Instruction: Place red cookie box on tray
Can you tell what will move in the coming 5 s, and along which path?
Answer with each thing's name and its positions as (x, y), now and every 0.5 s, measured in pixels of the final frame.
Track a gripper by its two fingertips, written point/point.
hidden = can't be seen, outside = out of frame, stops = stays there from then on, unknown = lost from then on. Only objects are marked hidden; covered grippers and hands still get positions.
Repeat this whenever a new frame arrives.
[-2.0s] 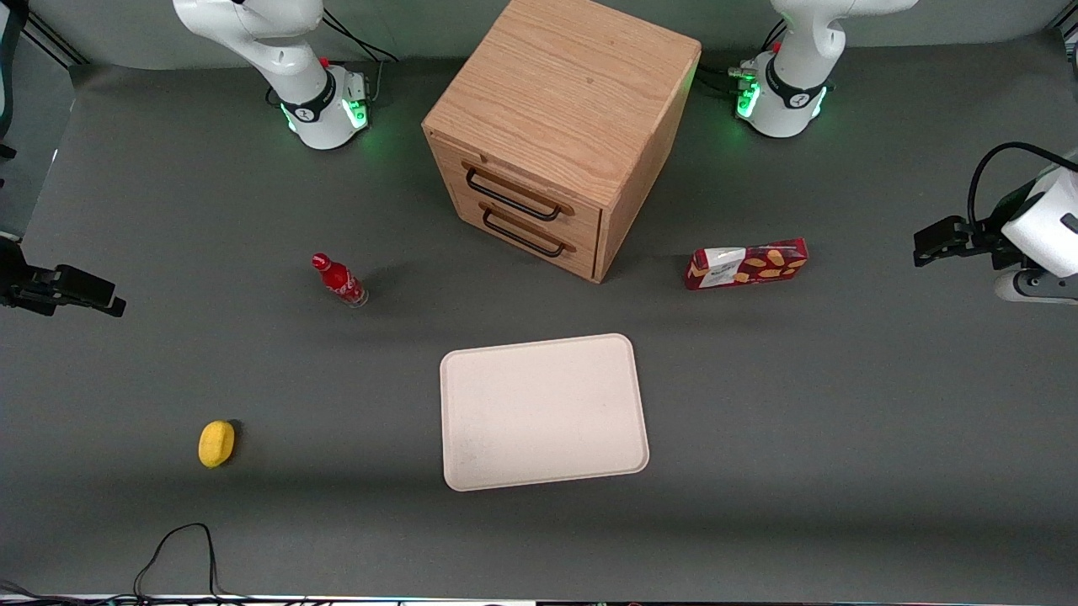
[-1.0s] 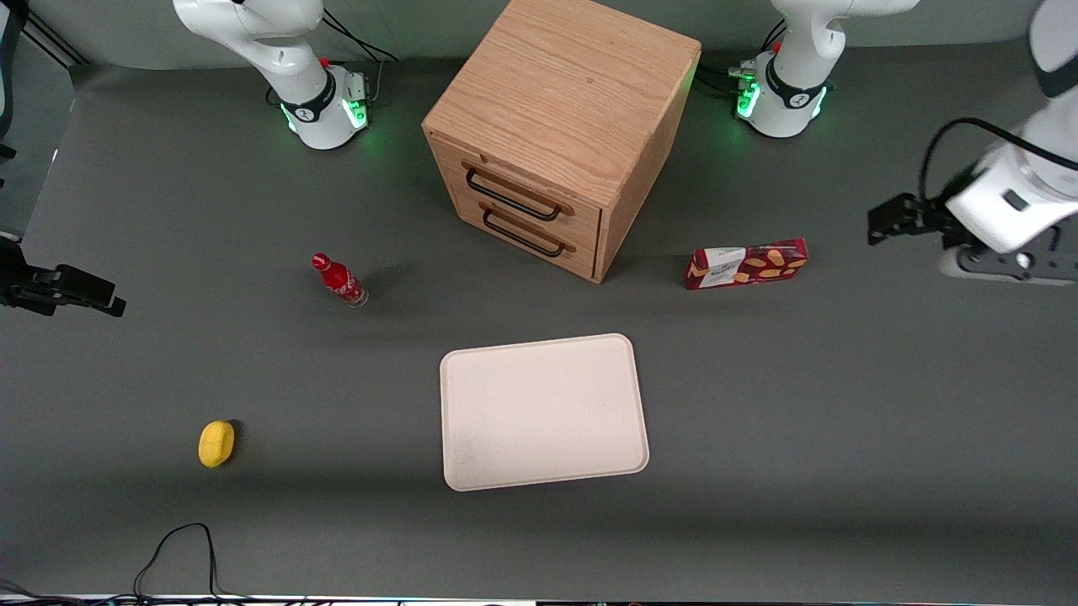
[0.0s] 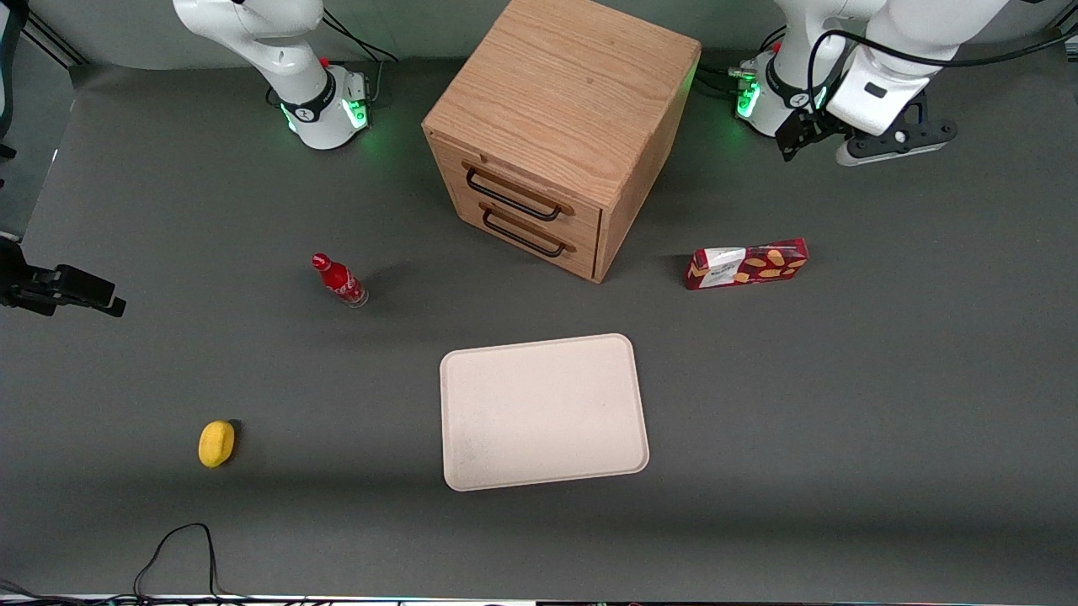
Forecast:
red cookie box: (746, 264) (746, 264) (746, 264) (746, 264) (746, 264) (746, 264) (745, 264) (762, 263) (812, 245) (839, 236) (796, 282)
gripper: (787, 155)/(846, 144) (799, 182)/(820, 135) (800, 220)/(792, 171) (767, 263)/(760, 220) (754, 276)/(747, 235) (749, 275)/(743, 241) (745, 261)/(745, 258) (753, 259)/(753, 258) (815, 243)/(815, 241) (863, 210)/(862, 208) (849, 290)/(849, 288)

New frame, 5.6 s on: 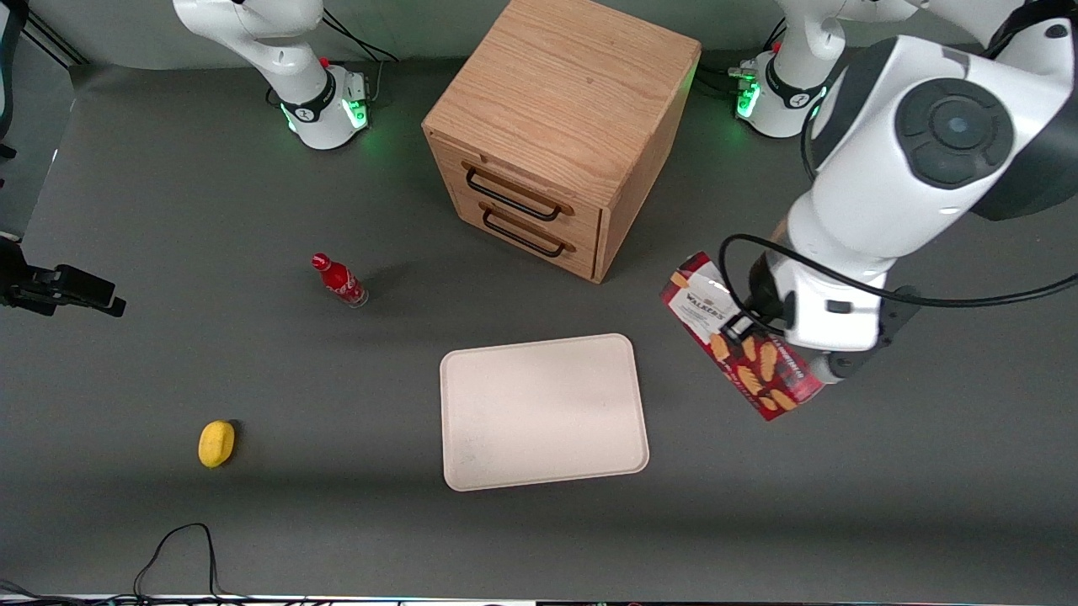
red cookie box: (746, 335) (665, 322) (628, 338) (622, 375) (620, 390) stops
gripper: (738, 331)/(739, 330) (644, 312)/(646, 312) (631, 330)/(633, 330) (621, 378)/(623, 378) (618, 390)/(620, 390) (607, 393)/(639, 392) (626, 341)/(686, 337) (700, 283)/(770, 272) (835, 279)/(905, 274) (881, 284)/(949, 280) (912, 281)/(980, 274)

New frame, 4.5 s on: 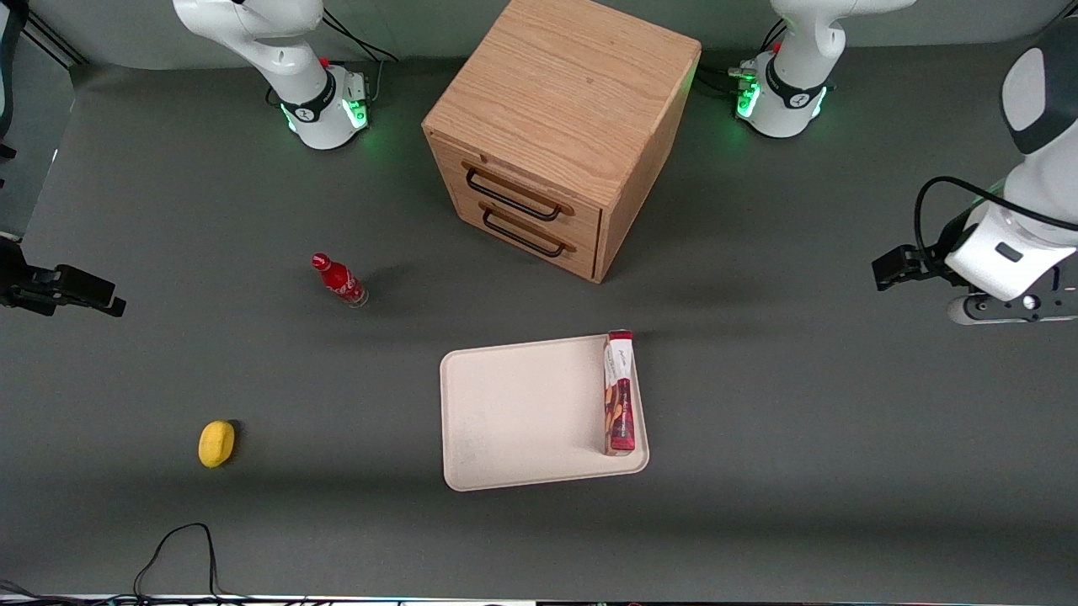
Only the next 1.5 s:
gripper: (883, 284)/(952, 279) (912, 281)/(981, 274) (906, 270)/(973, 264) (908, 262)/(977, 258)

